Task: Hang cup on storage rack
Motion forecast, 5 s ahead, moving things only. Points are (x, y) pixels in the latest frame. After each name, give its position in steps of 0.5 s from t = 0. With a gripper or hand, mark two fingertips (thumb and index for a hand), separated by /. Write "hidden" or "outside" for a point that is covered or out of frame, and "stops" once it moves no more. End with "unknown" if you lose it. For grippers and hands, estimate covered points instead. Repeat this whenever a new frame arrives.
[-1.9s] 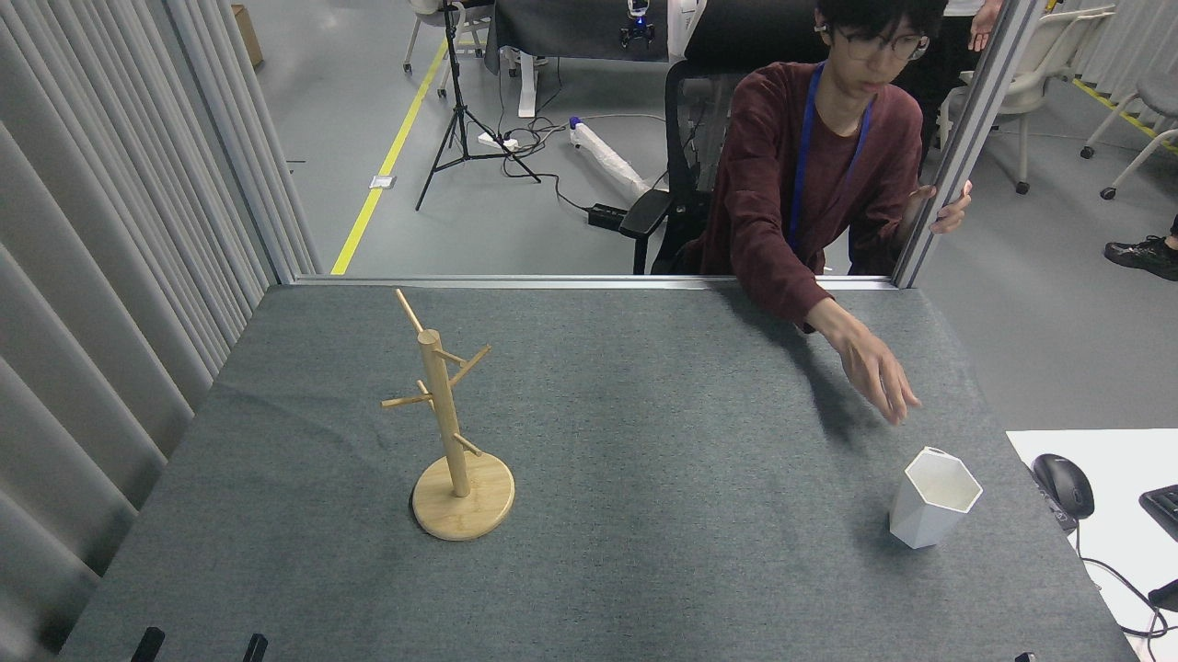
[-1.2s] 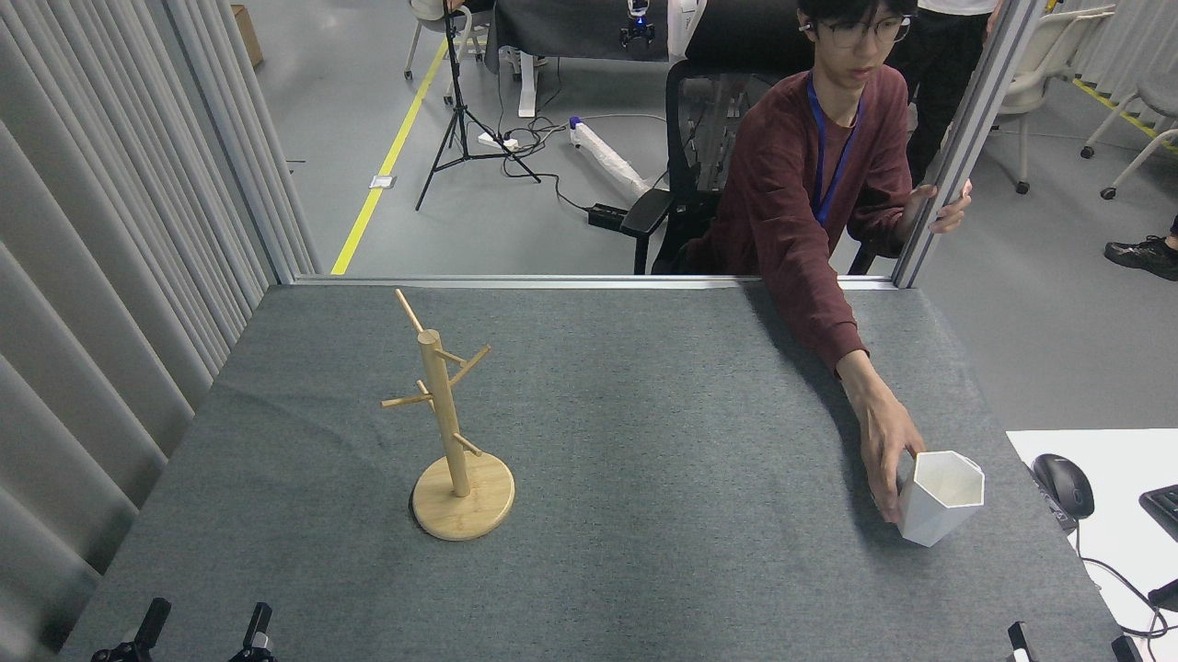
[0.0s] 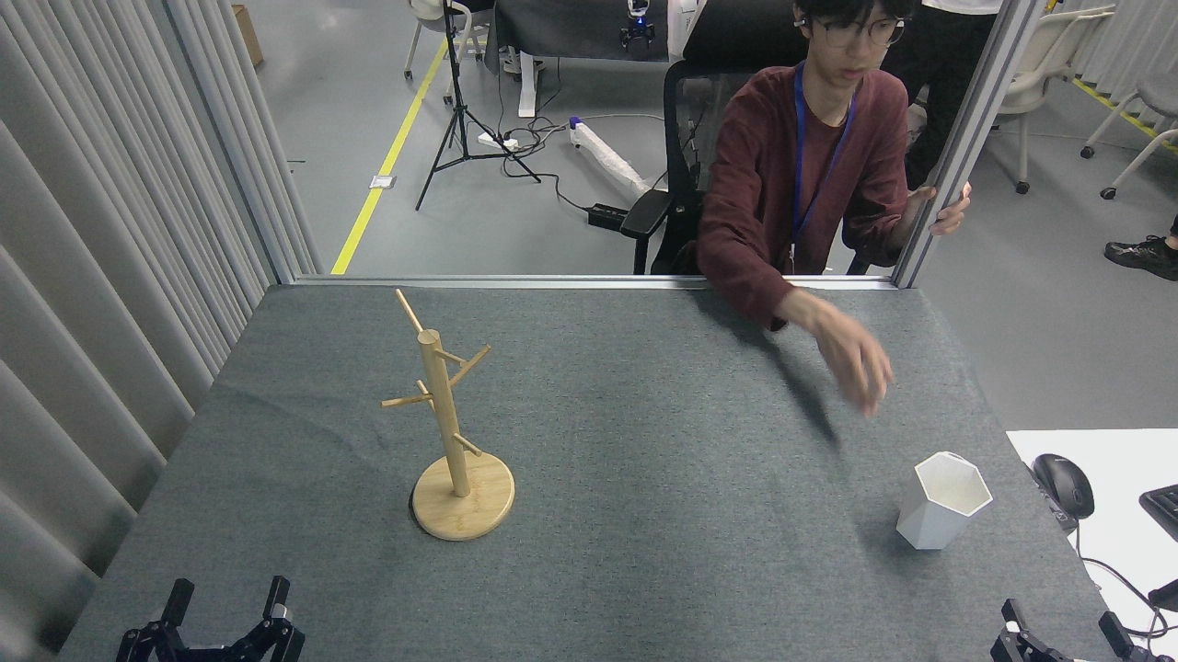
white hexagonal cup: (944, 500) (944, 500) (944, 500) (944, 498) (938, 494) (937, 493) (929, 485) (908, 478) (960, 391) (982, 380) (906, 412)
human hand on the left: (891, 379)/(880, 403) (757, 280)/(752, 291) outside outside outside outside outside outside outside outside outside
robot's left gripper: (191, 577)/(279, 573) (203, 565)/(288, 560) (201, 569)/(287, 561) (202, 569)/(288, 561) (201, 566)/(287, 559) (201, 564)/(287, 557) (201, 565)/(287, 557) (197, 564)/(284, 557) (200, 552)/(287, 549) (371, 532)/(439, 574) (563, 569)/(617, 642)
robot's right gripper: (1100, 611)/(1012, 603) (1045, 565)/(965, 563) (989, 530)/(915, 529) (977, 512)/(905, 512) (970, 503)/(899, 503) (990, 501)/(919, 502) (962, 484)/(897, 486) (923, 474)/(891, 478) (973, 391)/(940, 392) (1007, 377)/(972, 377) (916, 416)/(884, 418)

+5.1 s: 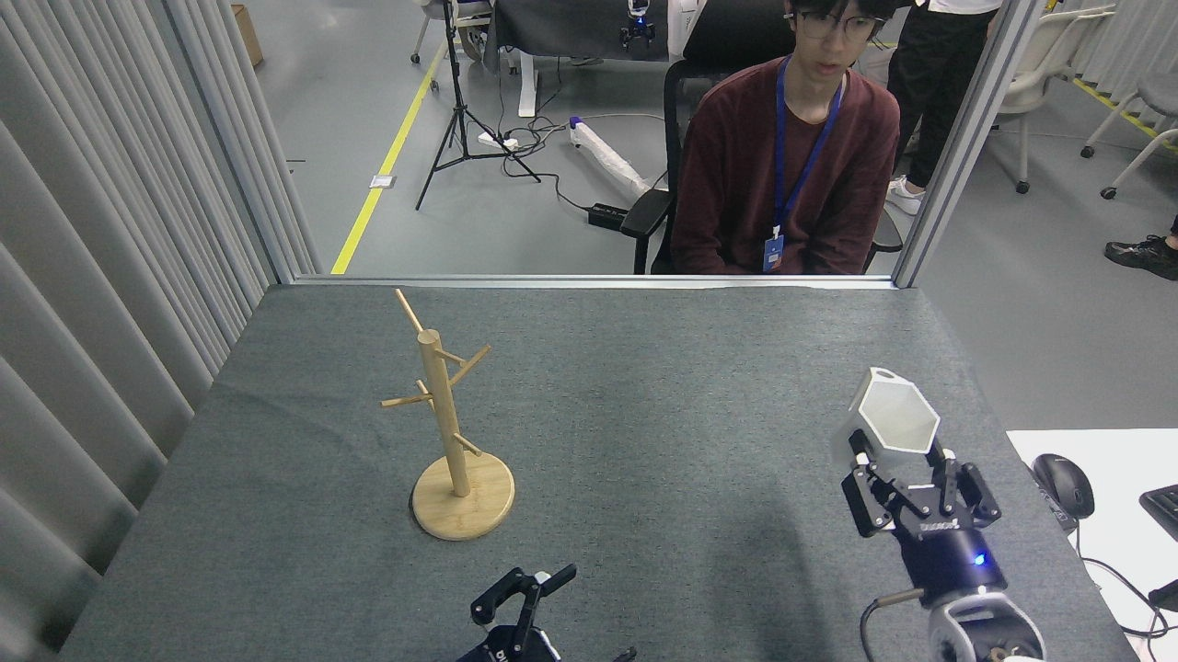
white hexagonal cup: (895, 417) (787, 474) (711, 528) (668, 542) (654, 548) (655, 542) (654, 538) (659, 535) (650, 533) (581, 518) (421, 489)
robot's left gripper: (580, 569)/(634, 643) (617, 560)/(671, 633) (624, 549)/(678, 622) (622, 535)/(676, 608) (624, 528)/(675, 597) (634, 534)/(669, 581) (635, 533)/(668, 577) (635, 532)/(668, 576) (633, 532)/(665, 575) (580, 518)/(615, 556) (397, 502)/(441, 525)
robot's right gripper: (901, 425)/(869, 428) (800, 481)/(769, 489) (727, 538)/(697, 552) (677, 547)/(646, 564) (664, 560)/(633, 577) (665, 560)/(634, 577) (665, 560)/(631, 578) (700, 555)/(628, 591) (739, 566)/(681, 612) (920, 552)/(858, 553) (932, 592)/(856, 583)

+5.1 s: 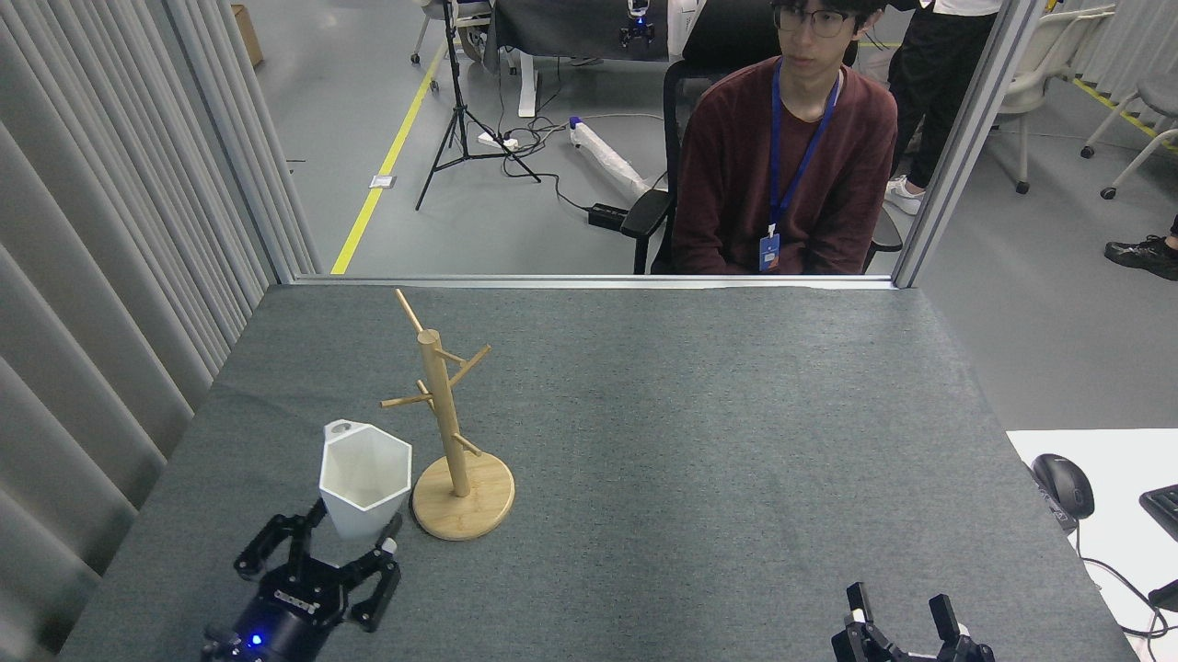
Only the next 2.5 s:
white hexagonal cup: (364, 480) (340, 444) (373, 436) (405, 439) (415, 444) (423, 448)
robot's left gripper: (349, 485)/(395, 503) (324, 445)/(369, 460) (348, 439)/(392, 459) (387, 443)/(447, 484) (383, 439)/(448, 483) (254, 525)/(334, 552)

